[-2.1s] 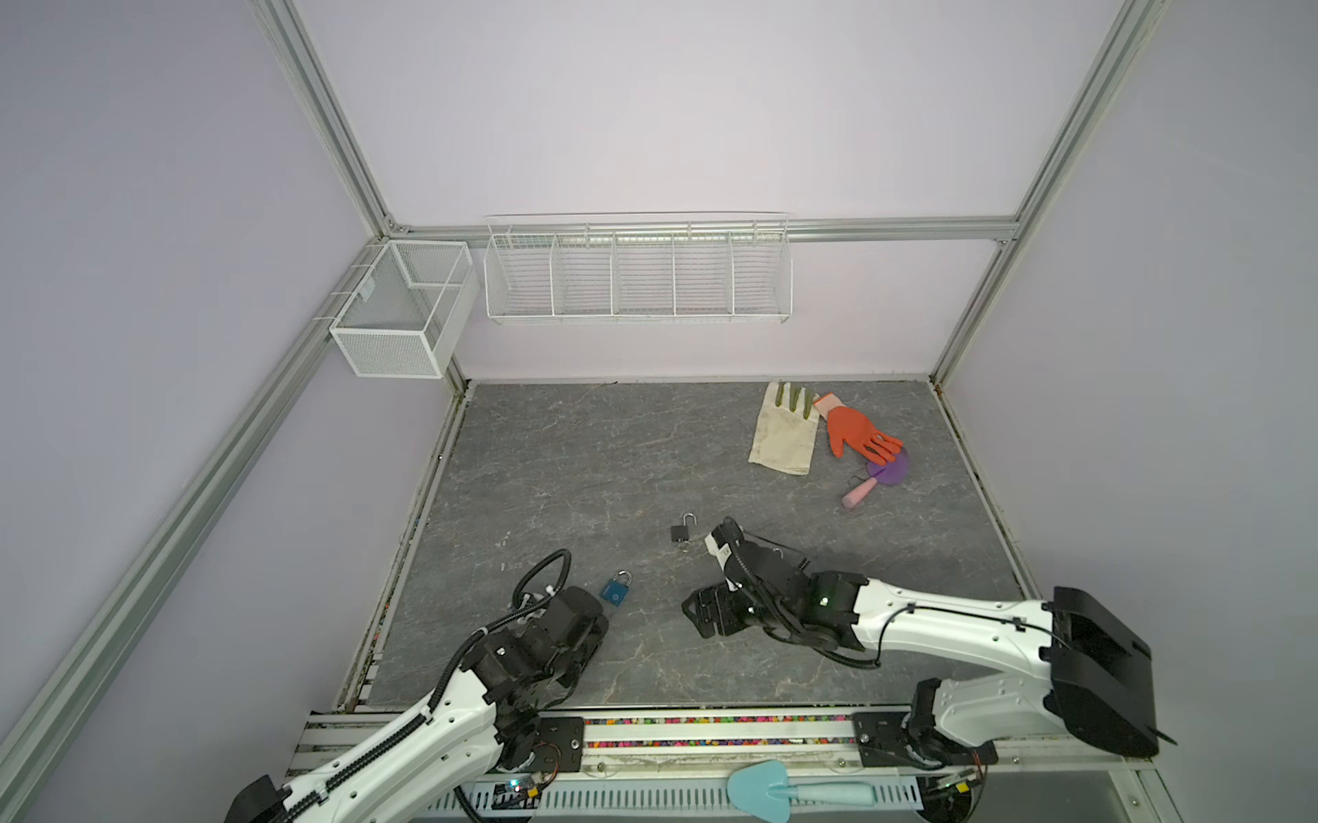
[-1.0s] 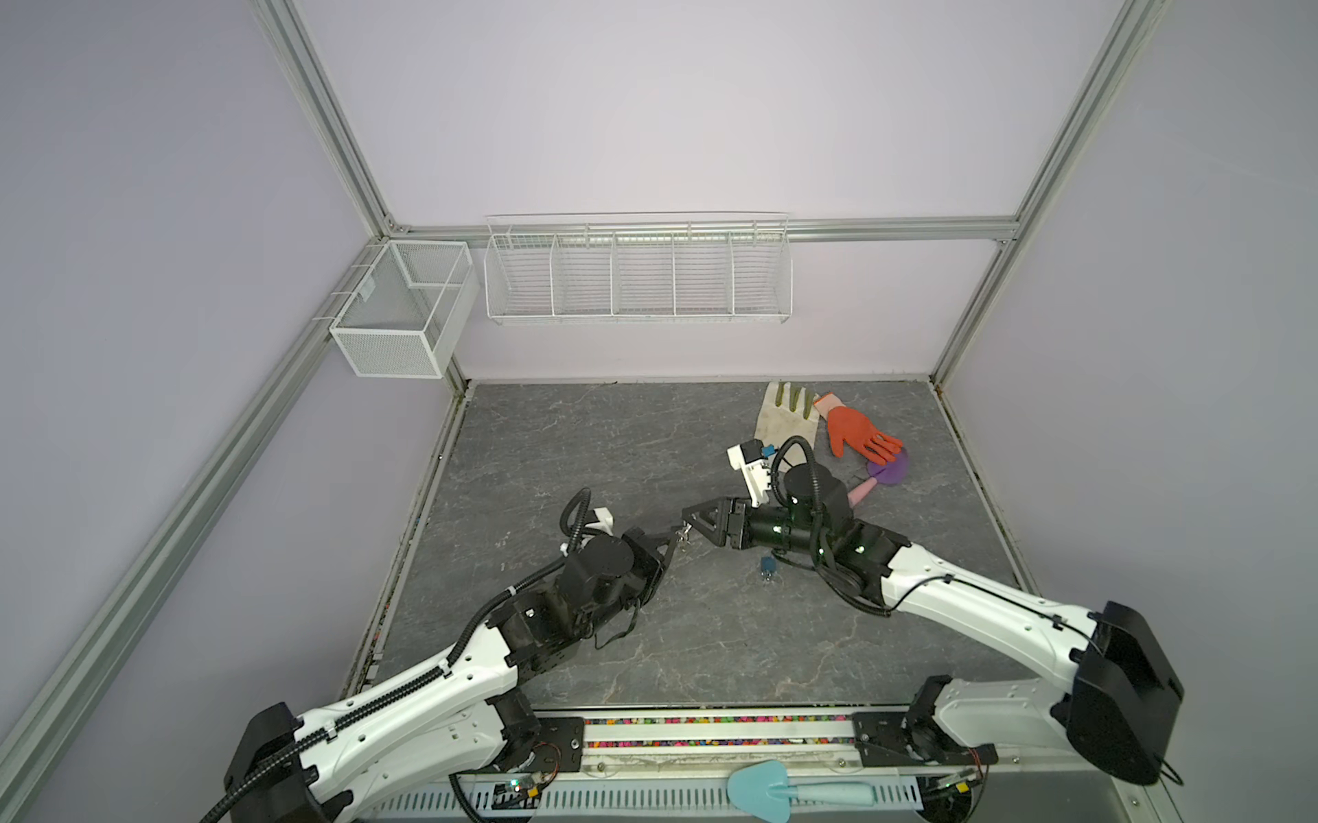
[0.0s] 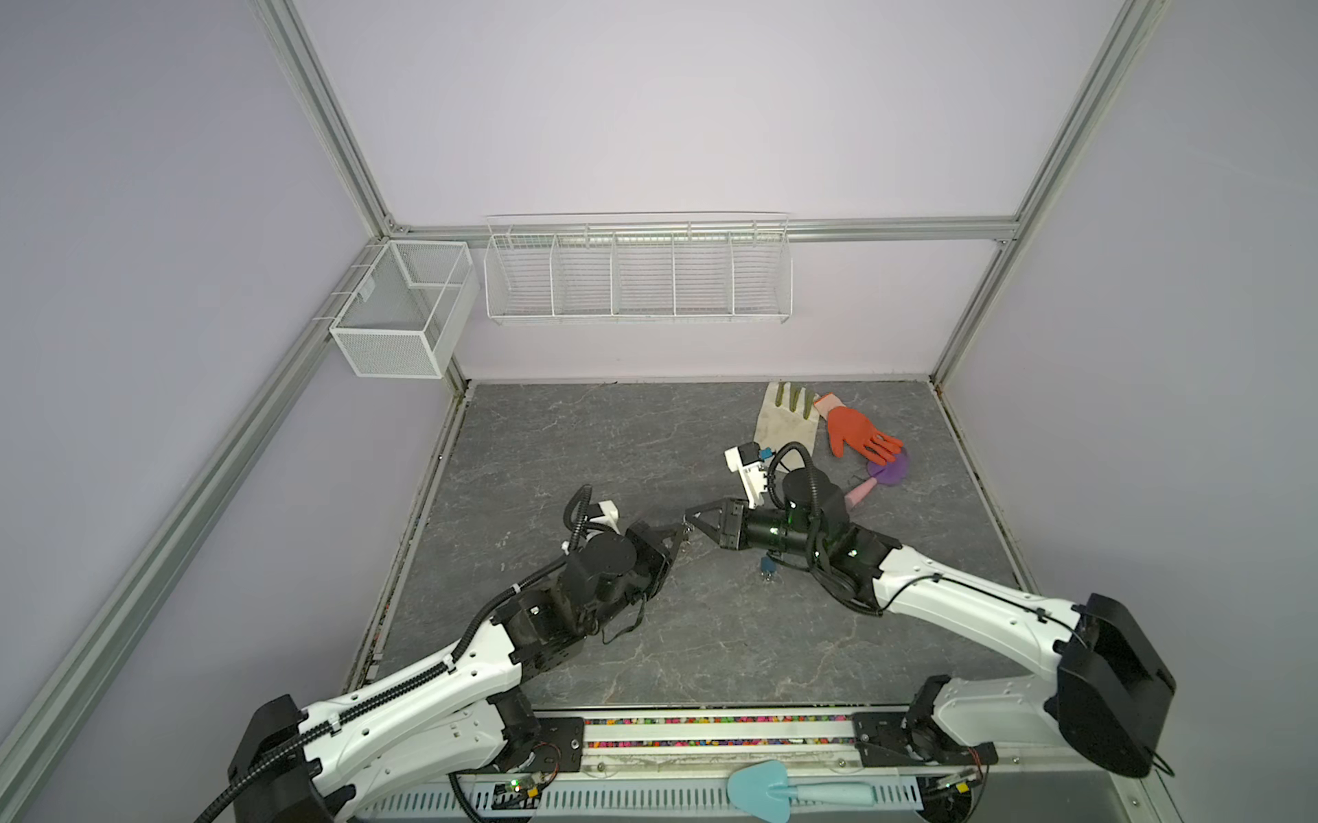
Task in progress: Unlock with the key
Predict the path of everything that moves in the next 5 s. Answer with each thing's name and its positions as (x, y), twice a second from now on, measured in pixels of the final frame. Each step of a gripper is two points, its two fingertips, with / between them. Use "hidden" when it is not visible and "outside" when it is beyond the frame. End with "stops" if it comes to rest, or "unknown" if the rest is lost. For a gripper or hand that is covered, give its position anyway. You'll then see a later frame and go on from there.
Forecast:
small silver key: (686, 531) (692, 524) (721, 490) (735, 493) (749, 497) (755, 498) (759, 501) (763, 502) (766, 500) (758, 479) (749, 459)
robot's left gripper: (681, 530)/(681, 528) (679, 532)/(682, 523) (618, 518)/(631, 505) (654, 495)/(673, 498) (708, 504)/(717, 514) (754, 508)/(758, 516) (750, 500)/(755, 509) (758, 500)/(762, 507) (761, 500)/(762, 501) (750, 481)/(751, 482) (745, 463)/(746, 464)
robot's right gripper: (685, 514)/(687, 514) (687, 512)/(688, 512) (719, 480)/(720, 480) (743, 489)/(744, 488) (746, 490)/(747, 489) (750, 491)/(750, 490) (753, 492)/(753, 490) (754, 495)/(754, 493) (756, 491)/(756, 488) (768, 486)/(770, 471) (762, 472)/(763, 464)

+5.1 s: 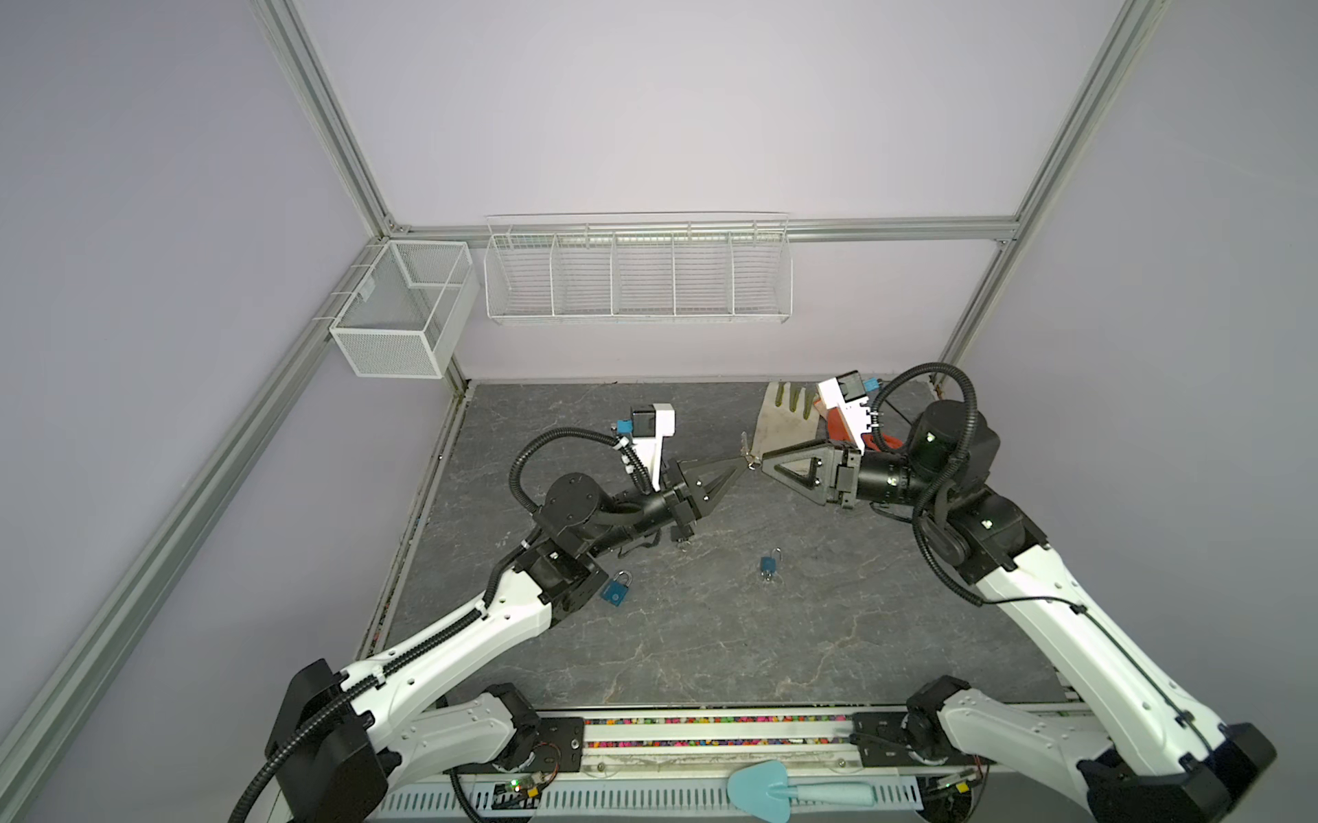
robot's left gripper: (744, 461)/(745, 462) (746, 453)/(746, 453) (748, 453)/(749, 454) (749, 452)/(749, 453) (746, 450)/(753, 458) (723, 442)/(733, 448) (737, 450)/(741, 453) (742, 452)/(743, 452) (736, 439)/(737, 440) (738, 428)/(738, 429) (739, 428)/(740, 429)
robot's right gripper: (761, 466)/(762, 460) (753, 455)/(753, 454) (750, 452)/(749, 451) (751, 447)/(750, 447) (751, 449)/(751, 449) (748, 469)/(748, 469) (747, 475)/(747, 475) (748, 475)/(748, 475) (753, 488)/(762, 481) (745, 477)/(747, 468) (735, 464)/(735, 459)

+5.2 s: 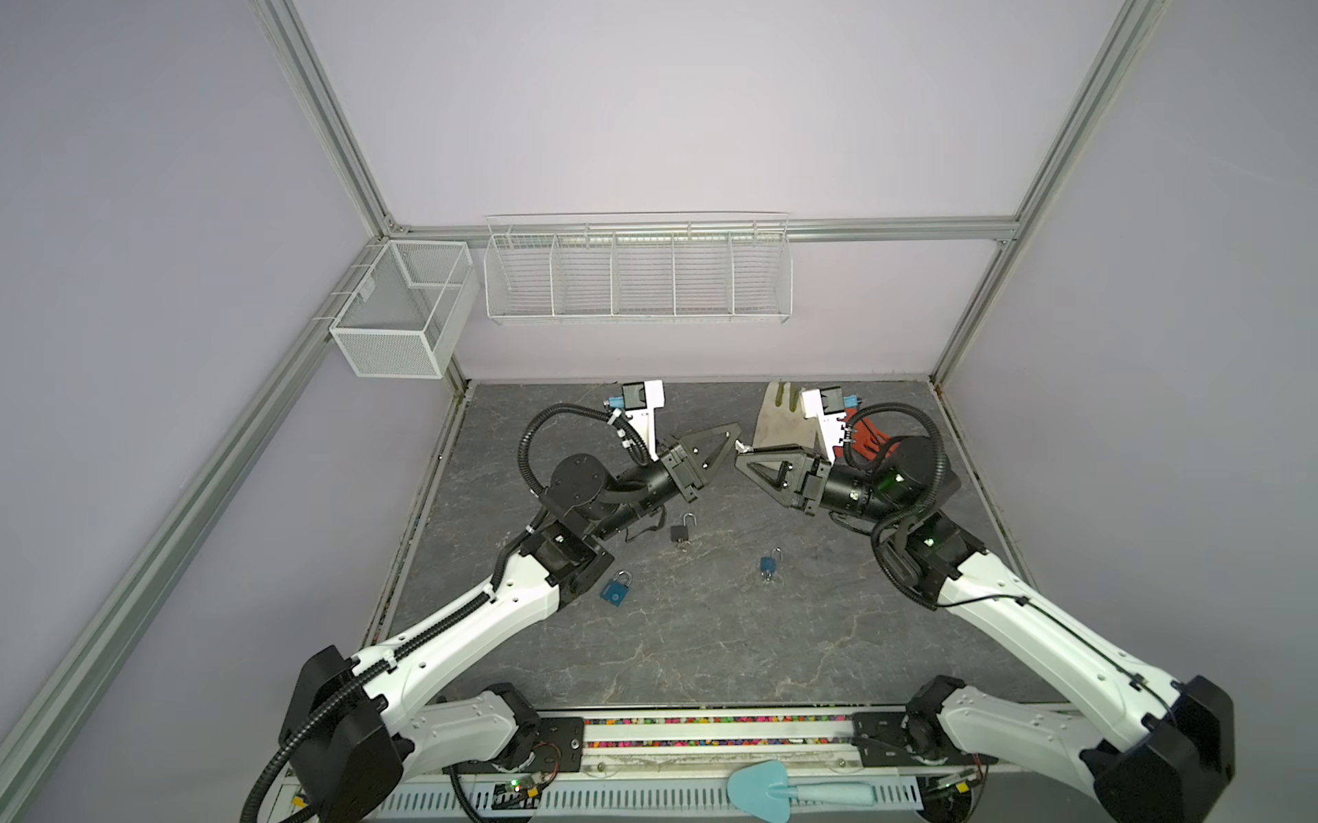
small silver key: (737, 444) (735, 445) (731, 446) (731, 449) (729, 448) (728, 447) (727, 448) (729, 452) (729, 489) (723, 541) (720, 559)
robot's left gripper: (738, 428)/(738, 429) (732, 428)/(732, 428) (732, 428)/(732, 429) (732, 430)/(733, 431) (730, 427)/(731, 428) (729, 427)/(730, 428) (726, 428)/(727, 429) (726, 431)/(727, 431) (664, 447)/(682, 446) (614, 549)/(646, 545) (601, 585)/(637, 583)
robot's right gripper: (735, 461)/(735, 457) (736, 458)/(736, 455) (733, 456)/(732, 454) (733, 455)/(732, 454) (730, 461)/(730, 459) (725, 460)/(725, 458) (727, 457)/(726, 456) (728, 459)/(728, 459) (739, 492)/(740, 492) (728, 556)/(729, 555) (726, 569)/(727, 568)

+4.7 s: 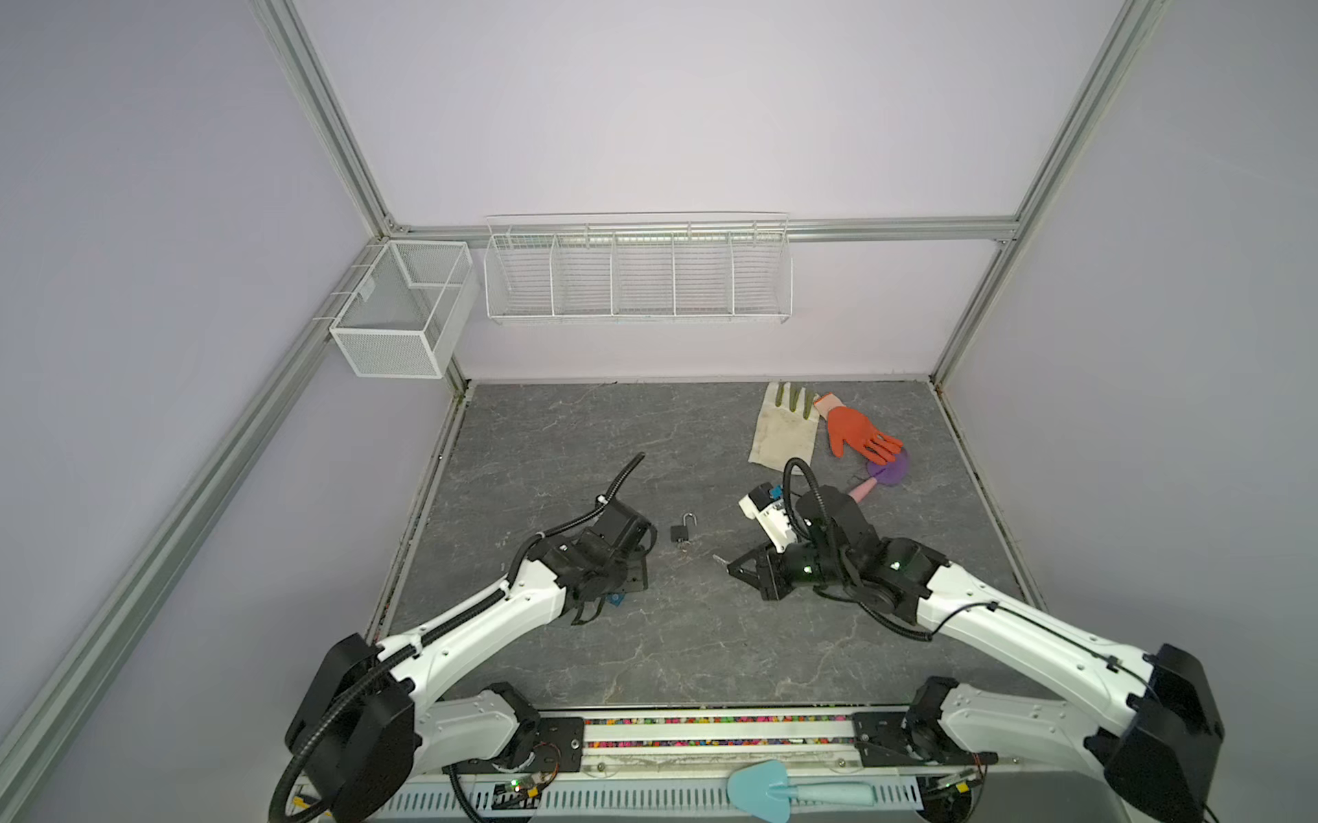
blue padlock: (614, 591) hidden hidden hidden hidden hidden hidden (636, 527) stops
small silver key: (721, 560) (719, 558) (719, 558) (719, 558) (719, 558) (714, 560) (708, 562) (679, 569) (660, 552) (655, 537) (652, 532)
robot's left gripper: (608, 571)/(641, 568) (601, 589)/(639, 588) (608, 596)/(639, 594) (611, 592)/(634, 588) (611, 592)/(634, 589) (612, 594)/(630, 589) (622, 556)/(639, 546) (627, 535)/(639, 521) (631, 530)/(642, 514) stops
robot's right gripper: (729, 570)/(730, 569) (725, 569)/(727, 568) (726, 569)/(727, 568) (726, 568)/(727, 567) (726, 568)/(728, 567) (729, 568)/(730, 567) (717, 572)/(719, 570) (682, 581)/(684, 579) (663, 560)/(665, 559) (659, 548)/(662, 546) (658, 541)/(660, 540)

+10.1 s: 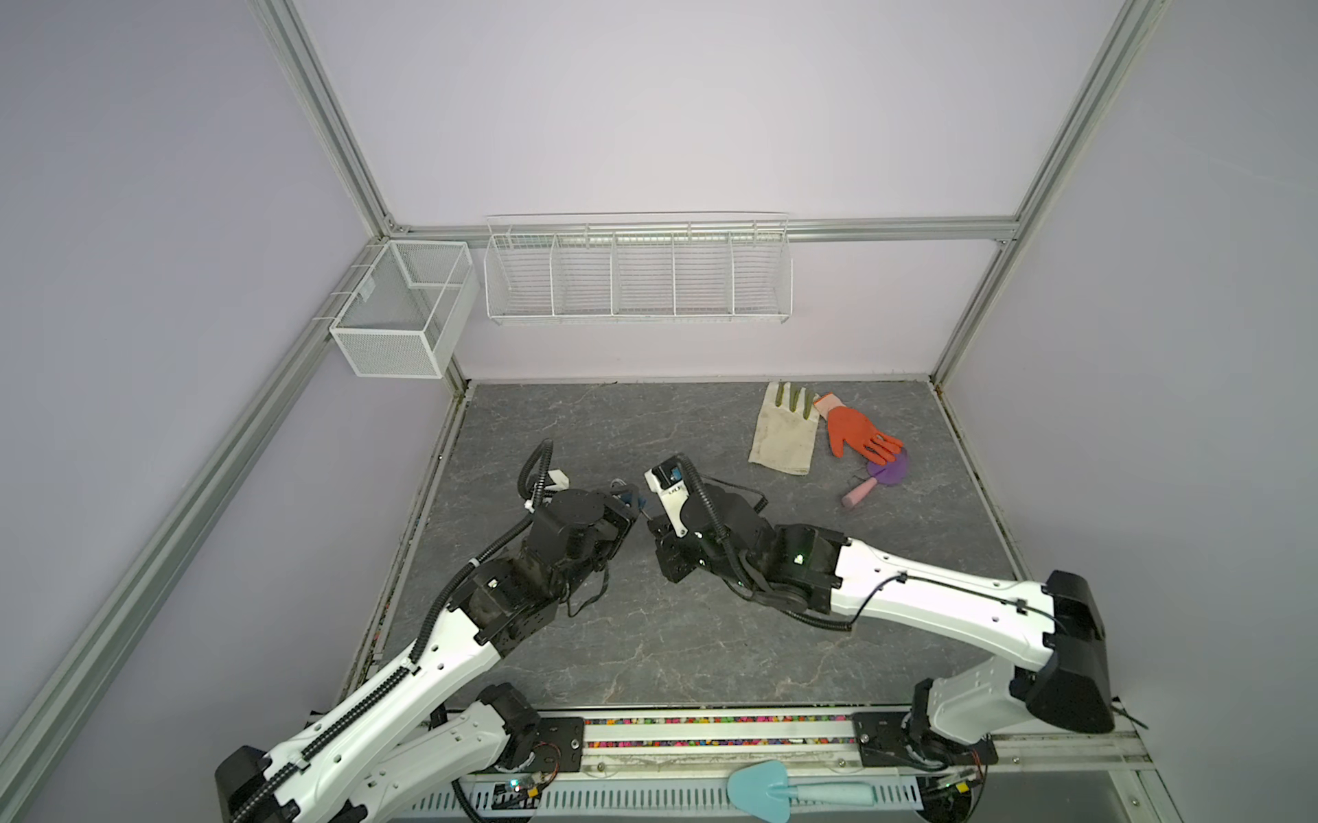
blue padlock: (628, 498) (626, 496) (623, 496) (628, 496) (632, 496) (636, 496) (642, 495) (647, 490) (650, 476) (649, 479) (650, 492)
small silver key: (643, 514) (640, 512) (641, 519) (644, 515) (647, 512) (649, 509) (652, 506) (657, 501) (659, 490) (661, 492) hidden
robot's left gripper: (627, 507)/(636, 492) (624, 504)/(633, 490) (624, 507)/(632, 491) (626, 508)/(633, 492) (628, 503)/(635, 487) (633, 504)/(640, 488) (639, 503)/(647, 487) (651, 495)/(658, 481) (650, 479)/(655, 467) (646, 484)/(655, 474) (639, 484)/(655, 481)
robot's right gripper: (648, 525)/(650, 524) (648, 524)/(649, 523) (647, 534)/(649, 533) (654, 525)/(656, 524) (652, 520)/(654, 519) (655, 517)/(657, 516) (652, 510)/(654, 509) (663, 504)/(664, 503) (659, 491)/(660, 491) (663, 493)/(674, 489) (700, 497)/(743, 480)

